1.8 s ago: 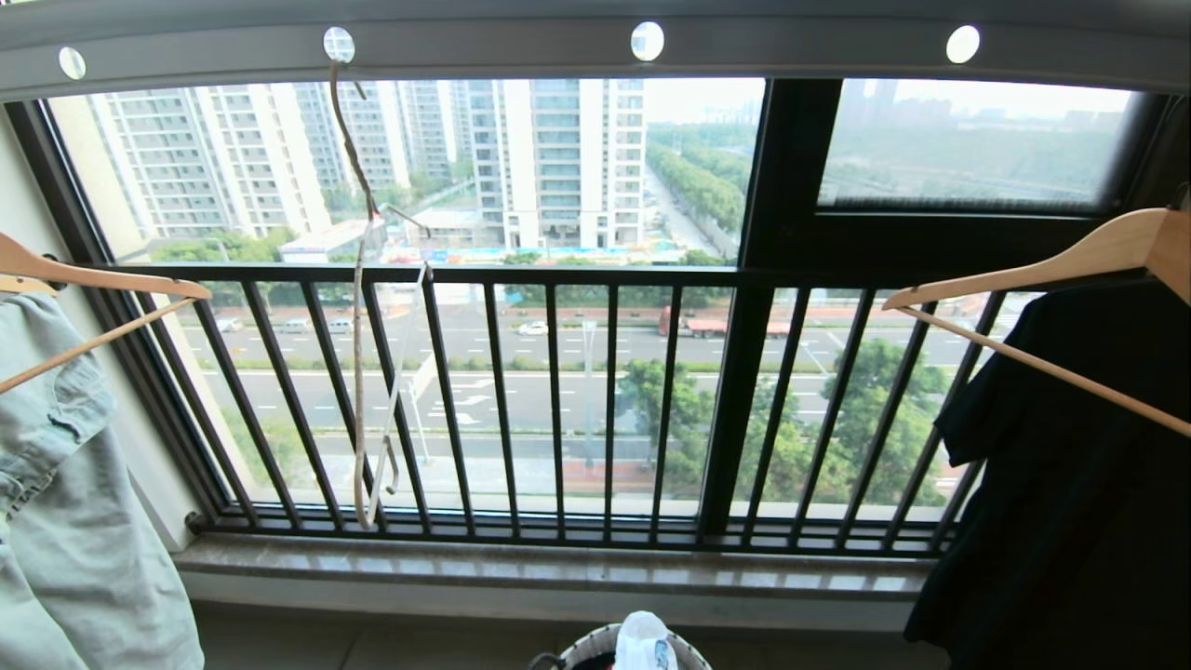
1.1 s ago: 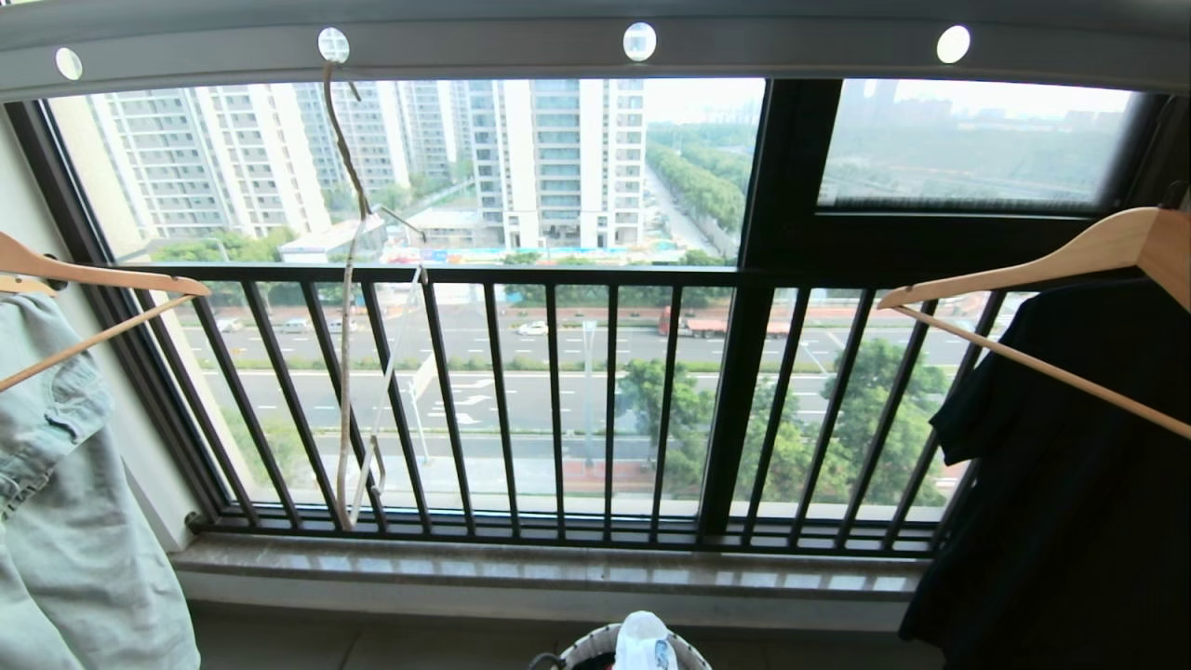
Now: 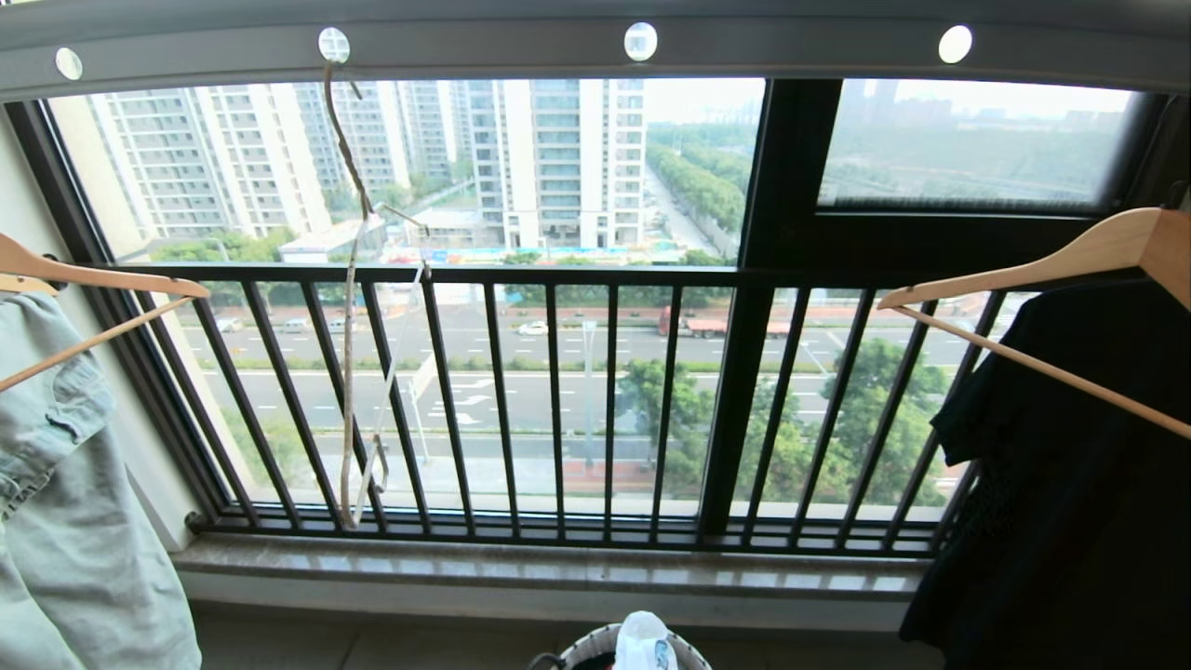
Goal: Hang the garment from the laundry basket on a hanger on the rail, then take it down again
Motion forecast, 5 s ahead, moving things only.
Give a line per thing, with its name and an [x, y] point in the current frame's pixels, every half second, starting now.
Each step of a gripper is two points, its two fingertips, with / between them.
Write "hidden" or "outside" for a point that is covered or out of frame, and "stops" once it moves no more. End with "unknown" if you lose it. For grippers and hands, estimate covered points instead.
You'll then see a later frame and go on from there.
robot's left gripper: outside outside [18, 615]/[23, 616] [147, 443]/[151, 445] [224, 342]/[236, 342] [215, 321]/[302, 323] [236, 280]/[362, 282] [277, 273]/[410, 277] [293, 284]/[428, 289] [300, 292]/[433, 293] [332, 290]/[429, 289]

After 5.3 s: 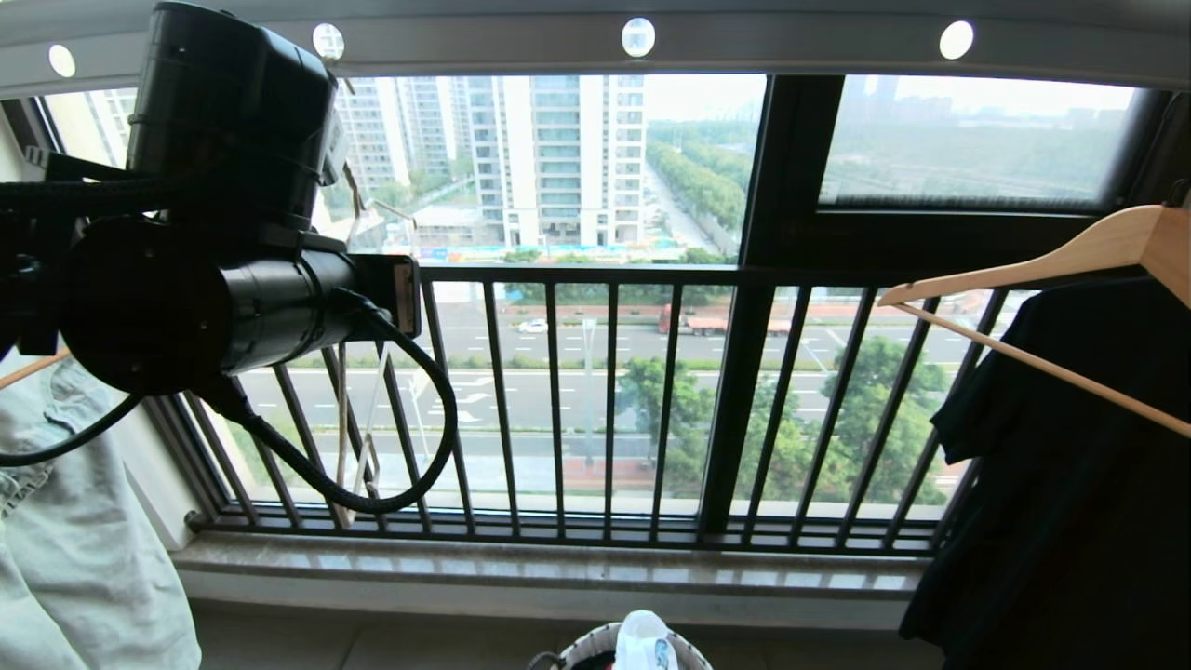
beige wire hanger: [372, 324] [393, 244] [363, 238] [325, 278] [294, 376] [373, 448] [407, 462] [438, 473] [469, 476] [476, 486] [481, 489]
robot's left gripper: [349, 291]/[409, 290] [355, 293]/[365, 293] [326, 280]/[336, 280] [279, 322]/[289, 323] [240, 400]/[250, 403] [305, 466]/[313, 472] [330, 485]/[336, 493] [366, 477]/[372, 484] [410, 459]/[415, 465] [418, 469]/[423, 475] [426, 473]/[431, 479]

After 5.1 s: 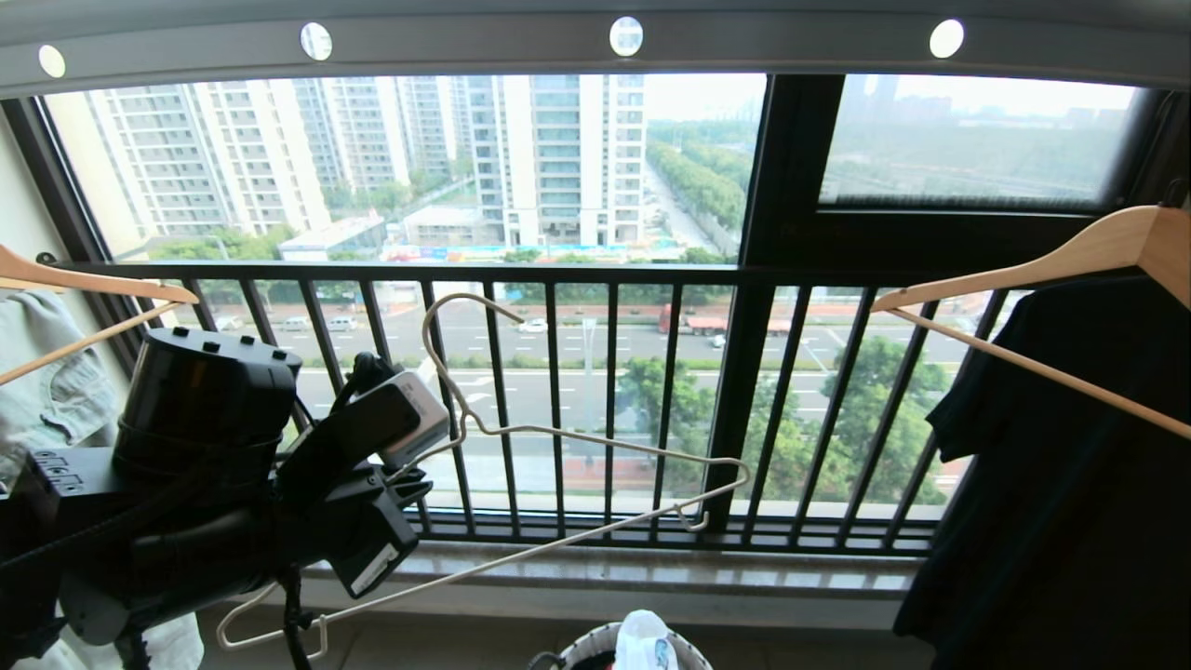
white printed T-shirt: [644, 651] [644, 651] [644, 648] [644, 643] [644, 636] [644, 625] [644, 607] [646, 584] [648, 568] stops

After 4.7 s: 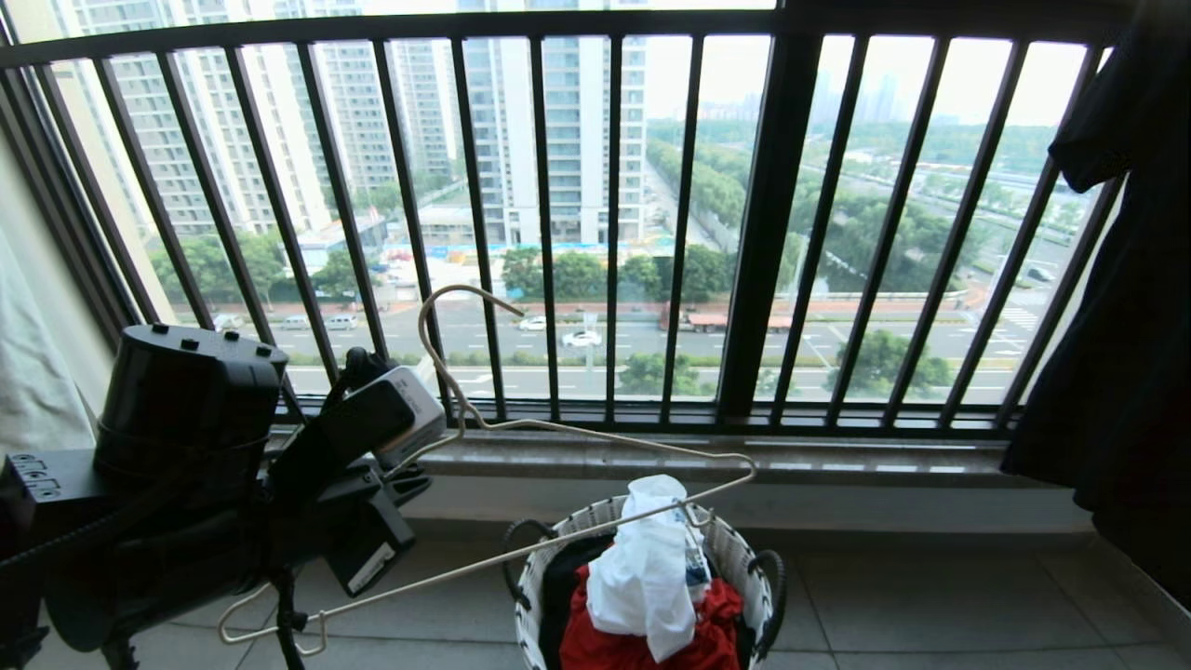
white printed T-shirt: [648, 568] [648, 568] [648, 568] [648, 568] [648, 568] [648, 565] [651, 551] [653, 537] [657, 524] [660, 516] [663, 512]

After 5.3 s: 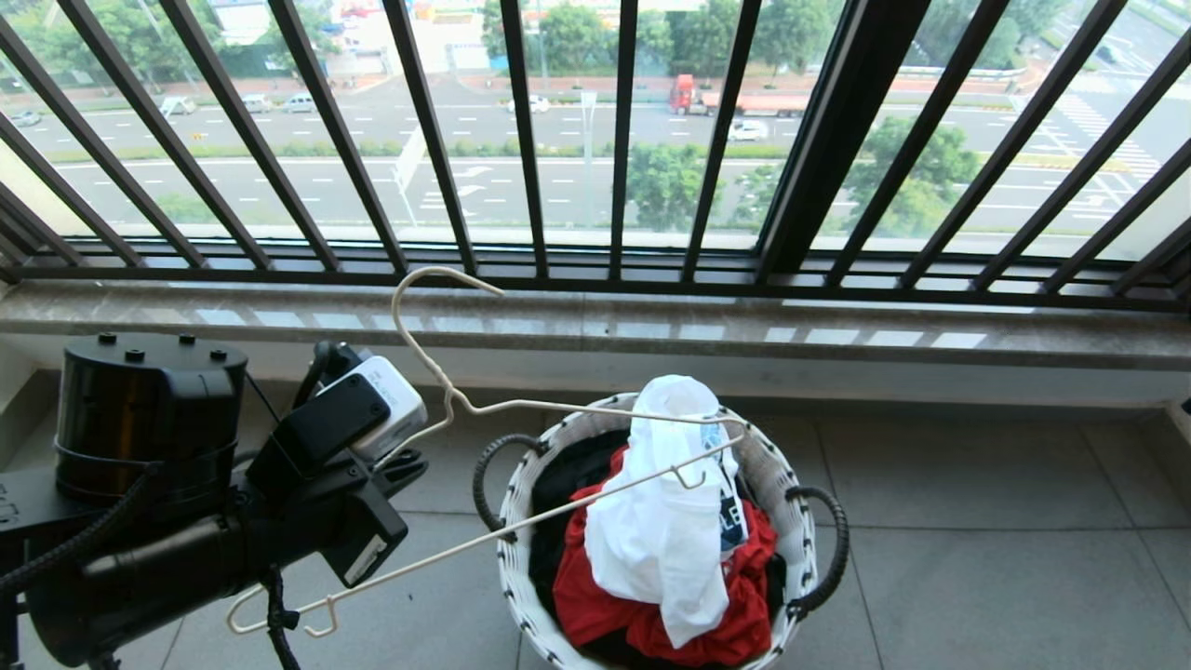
beige wire hanger: [480, 462] [469, 443] [460, 406] [435, 392] [404, 382] [372, 373] [346, 366] [324, 362] stops
robot's left gripper: [424, 455]/[429, 461] [415, 441]/[421, 446] [404, 406]/[410, 412] [381, 391]/[388, 396] [368, 405]/[374, 410] [324, 378]/[331, 383] [305, 372]/[312, 377] [278, 365]/[285, 370] [273, 365]/[281, 370] stops
robot's right gripper: outside outside outside outside outside [1126, 491]/[1128, 490] [859, 397]/[861, 396] [699, 398]/[725, 390] [640, 438]/[700, 413] [613, 476]/[685, 439] [629, 516]/[702, 473]

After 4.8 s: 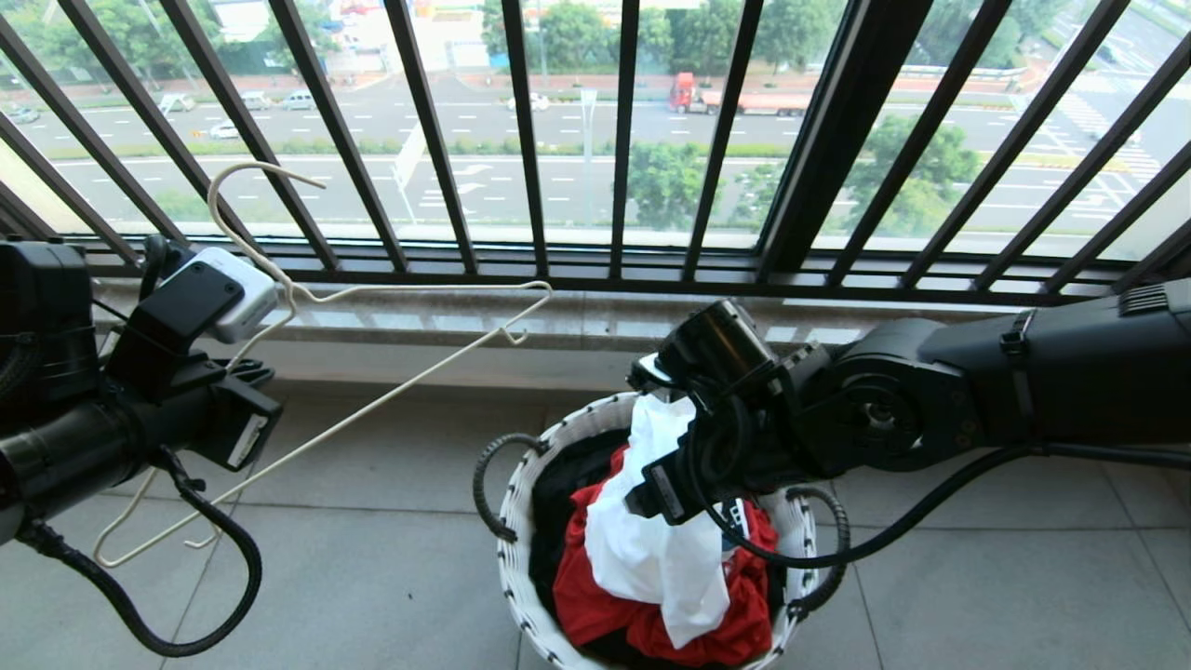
beige wire hanger: [316, 363] [313, 361] [311, 359] [311, 359] [311, 359] [310, 359] [308, 358] [304, 353] [298, 351] [288, 345] [279, 342]
white printed T-shirt: [664, 510] [663, 511] [662, 517] [659, 524] [656, 532] [654, 541] stops
robot's left gripper: [267, 365]/[274, 369] [261, 362]/[269, 366] [258, 359]/[265, 364] [258, 360]/[265, 364] [258, 360]/[265, 364] [257, 359]/[265, 364] [255, 359]/[263, 363] [252, 356]/[260, 360] [244, 352]/[251, 356] [235, 348]/[243, 352] [225, 345]/[233, 349]
robot's right gripper: [627, 512]/[702, 468] [637, 515]/[680, 488] [652, 536]/[654, 535] [623, 598]/[625, 596] outside outside/[650, 646] [603, 592]/[655, 552] [630, 481]/[632, 480] [619, 440]/[620, 439] [614, 418]/[616, 417] [617, 436]/[630, 407]

